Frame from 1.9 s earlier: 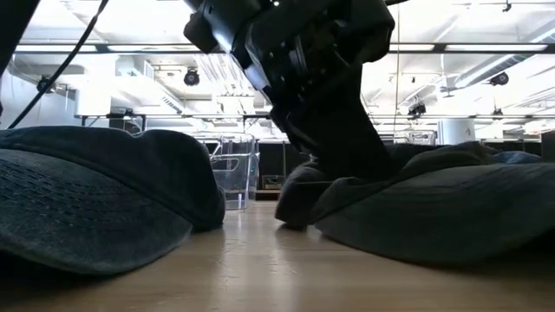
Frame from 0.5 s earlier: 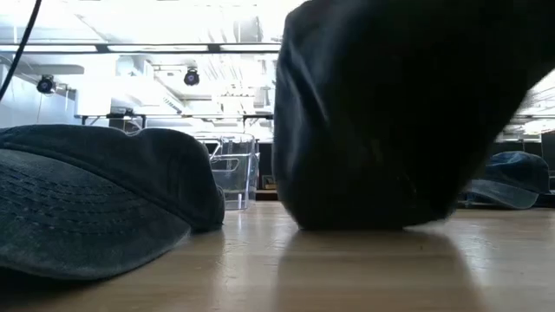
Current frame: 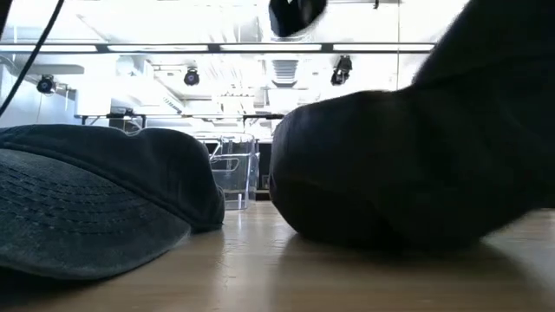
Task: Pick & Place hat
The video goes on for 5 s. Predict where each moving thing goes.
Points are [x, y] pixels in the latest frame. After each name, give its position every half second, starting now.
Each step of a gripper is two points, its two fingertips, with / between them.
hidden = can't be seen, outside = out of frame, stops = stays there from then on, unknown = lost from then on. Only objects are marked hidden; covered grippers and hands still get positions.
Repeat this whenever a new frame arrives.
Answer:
charcoal baseball cap: [438, 139] [408, 117] [438, 104] [447, 128] [471, 137] [484, 153] [481, 178] [481, 189] [479, 193] [477, 192] [474, 189]
robot's left gripper: outside [539, 112]/outside [400, 43]/[407, 36] [289, 155]/[294, 153] [339, 206]/[347, 199] [493, 124]/[508, 108] outside outside [495, 228]/[512, 221] [492, 117]/[507, 103] [372, 151]/[379, 145]
robot's right gripper: outside outside outside outside outside outside outside outside outside outside [498, 4]/[503, 61]

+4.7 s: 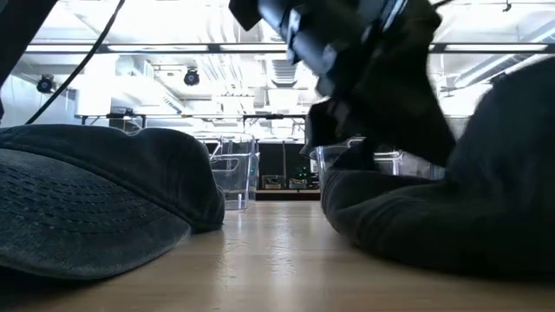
charcoal baseball cap: [477, 191] [473, 188] [468, 186] [470, 189] [471, 192] [473, 195] [482, 193] [483, 165] [451, 39] [365, 36] [340, 61]
robot's left gripper: [444, 152]/[456, 143] [355, 81]/[359, 71] [264, 115]/[263, 104] [231, 126]/[229, 116] [233, 123]/[230, 113] [233, 122]/[229, 113] [233, 122]/[230, 113] [236, 121]/[235, 111] [257, 27]/[258, 11] outside [249, 38]/[251, 30]
robot's right gripper: outside outside outside outside outside/[491, 76] outside/[532, 143] outside outside outside outside [345, 38]/[345, 39]

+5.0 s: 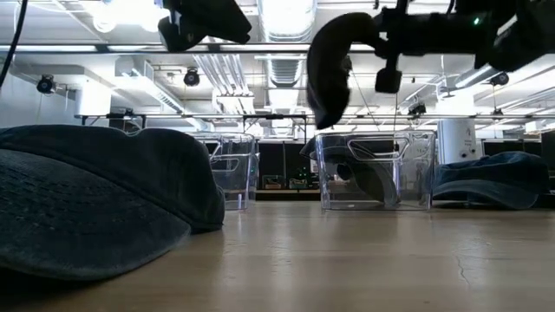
charcoal baseball cap: [340, 61] [346, 84] [352, 108] [357, 132] [357, 137] [357, 143] [343, 145] [340, 148] [352, 147] [367, 145] [382, 143]
clear plastic bin: [375, 170] [388, 170] [401, 170] [414, 170] stops
dark gray baseball cap: [351, 166] [363, 167] [375, 168] [387, 169] [387, 169] [387, 169] [387, 169] [387, 169] [385, 169] stops
robot's left gripper: [249, 38]/[251, 30] [241, 58]/[243, 51] [239, 63]/[241, 56] [243, 59]/[245, 52] [322, 105]/[326, 99] [342, 112]/[345, 108] [338, 116]/[341, 112] [342, 110]/[345, 106] [338, 80]/[341, 75] outside [295, 23]/[297, 17]
robot's right gripper: [345, 38]/[345, 39] [353, 84]/[353, 84] [377, 117]/[382, 128] [410, 115]/[426, 125] [396, 84]/[411, 94] [410, 78]/[421, 89] [385, 50]/[394, 67] [363, 65]/[383, 95] [366, 87]/[367, 87] [390, 26]/[390, 26] [396, 134]/[396, 134]

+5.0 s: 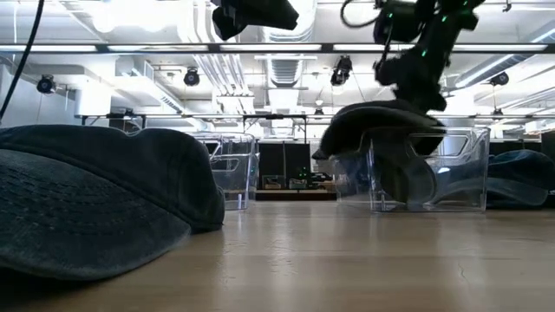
charcoal baseball cap: [382, 143] [375, 149] [368, 154] [357, 153] stops
faded navy baseball cap: [91, 198] [91, 198] [91, 198] [91, 198] [91, 198] [91, 198] [91, 198] [91, 198] [91, 198] [91, 198] [103, 195]
clear plastic bin: [414, 170] [407, 169] [400, 169] [385, 168] stops
dark gray baseball cap: [382, 169] [372, 169] [362, 169] [347, 168] stops
robot's left gripper: [295, 23]/[297, 17] [292, 31]/[295, 25] [290, 40]/[293, 35] [290, 42]/[293, 38] [282, 54]/[285, 50] [285, 111]/[288, 109] [295, 137]/[298, 137] [304, 129]/[307, 128] [250, 90]/[251, 86] [93, 76]/[79, 71] outside
robot's right gripper: [396, 134]/[396, 134] [382, 149]/[383, 149] [371, 154]/[373, 155] [374, 167]/[374, 167] [383, 120]/[384, 123] [381, 177]/[381, 176] [374, 165]/[375, 165] [392, 159]/[392, 158] [399, 96]/[401, 103] [407, 2]/[412, 38] outside/[444, 33]

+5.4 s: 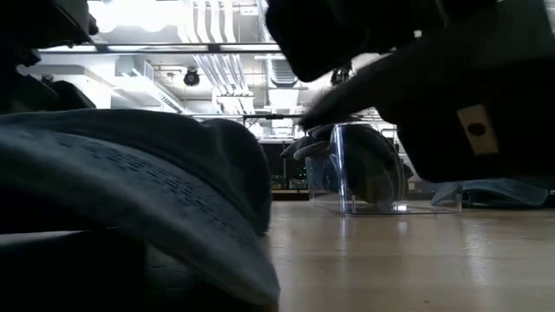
faded navy baseball cap: [126, 189] [114, 165] [102, 142] [108, 178] [87, 195] [78, 165] [165, 94] [199, 68] [181, 113] [243, 162] [222, 153]
robot's left gripper: outside [5, 158]/outside outside outside outside outside [42, 139]/[31, 132] outside [92, 138]/[93, 132] [36, 216]/[36, 206] [206, 102]/[208, 82]
robot's right gripper: outside/[356, 97] outside [157, 52]/[218, 121] [175, 83]/[240, 153] [173, 124]/[223, 182] [138, 98]/[170, 147] [160, 64]/[164, 68] outside [371, 31]/[369, 30] [437, 204]/[435, 203] [412, 186]/[410, 185]

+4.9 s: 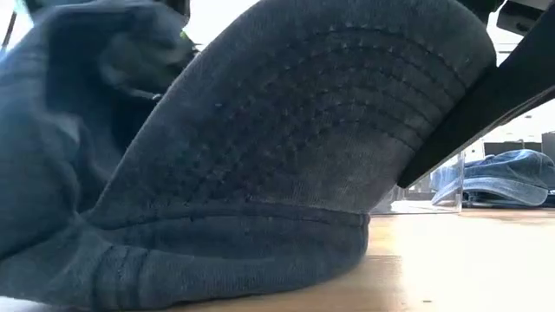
faded navy baseball cap: [225, 152] [208, 156] [228, 162] [248, 168] [264, 173] [262, 173] [260, 173] [271, 157] [259, 88] [215, 26] [195, 99]
robot's left gripper: [177, 89]/[178, 69] [325, 203]/[335, 189] [271, 278]/[275, 275] [246, 157]/[243, 148] [140, 86]/[130, 74] [90, 153]/[77, 147] [126, 201]/[108, 195] [142, 201]/[119, 193] outside outside outside
robot's right gripper: [417, 188]/[415, 186] [393, 152]/[391, 151] [402, 57]/[389, 46] outside outside outside [268, 130]/[292, 141] [299, 249]/[296, 208] [286, 108]/[286, 109] outside [176, 94]/[176, 95]

